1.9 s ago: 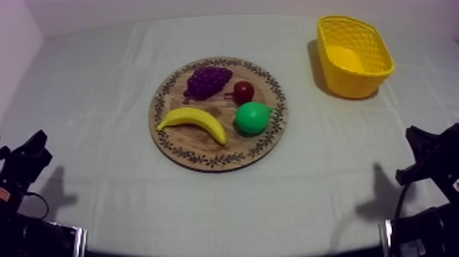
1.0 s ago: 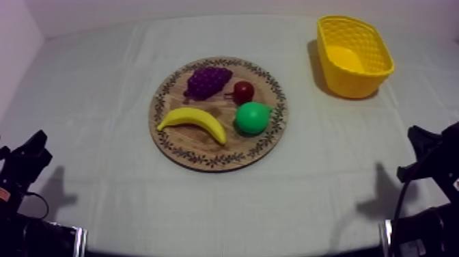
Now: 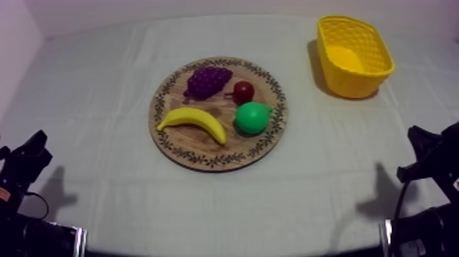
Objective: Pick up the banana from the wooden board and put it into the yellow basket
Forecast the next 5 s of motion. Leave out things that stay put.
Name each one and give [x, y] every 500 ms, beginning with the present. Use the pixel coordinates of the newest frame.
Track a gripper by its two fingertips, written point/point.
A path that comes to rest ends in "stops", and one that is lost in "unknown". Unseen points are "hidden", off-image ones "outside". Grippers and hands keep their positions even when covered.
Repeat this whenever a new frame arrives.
robot's right gripper: [411, 131]/[411, 131] [411, 131]/[411, 131] [411, 131]/[411, 131] [413, 131]/[413, 131] [416, 101]/[416, 101] [395, 28]/[396, 27] [317, 49]/[318, 48] [253, 107]/[254, 105] [208, 114]/[212, 103] [194, 138]/[214, 84] [190, 126]/[211, 81]

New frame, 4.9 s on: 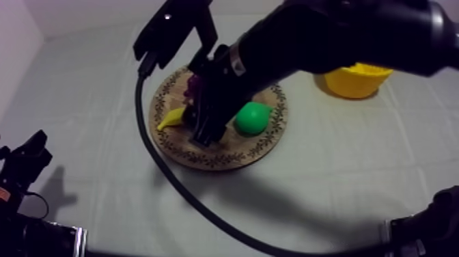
yellow banana: [194, 120] [194, 120] [194, 120] [194, 120] [195, 118] [193, 117] [219, 53] [279, 3] [326, 6] [350, 19] [360, 39]
robot's right gripper: [192, 127]/[212, 81] [189, 133]/[209, 94] [194, 136]/[211, 103] [190, 136]/[207, 105] [193, 124]/[203, 108] [196, 129]/[204, 114] [197, 67]/[208, 50] outside outside [339, 19]/[352, 15] [351, 40]/[363, 36]

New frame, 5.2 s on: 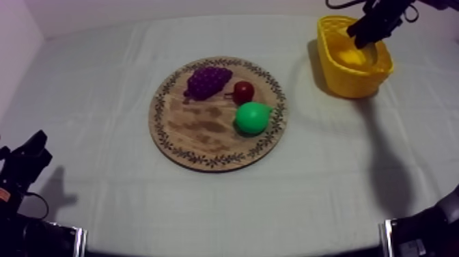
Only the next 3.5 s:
yellow banana: [364, 47] [355, 51] [351, 54] stops
robot's right gripper: [353, 47]/[365, 43] [351, 51]/[367, 47] [379, 39]/[382, 39] [408, 51]/[408, 51] [415, 109]/[415, 109] [417, 134]/[418, 134] [422, 129]/[422, 129] [422, 129]/[422, 129]

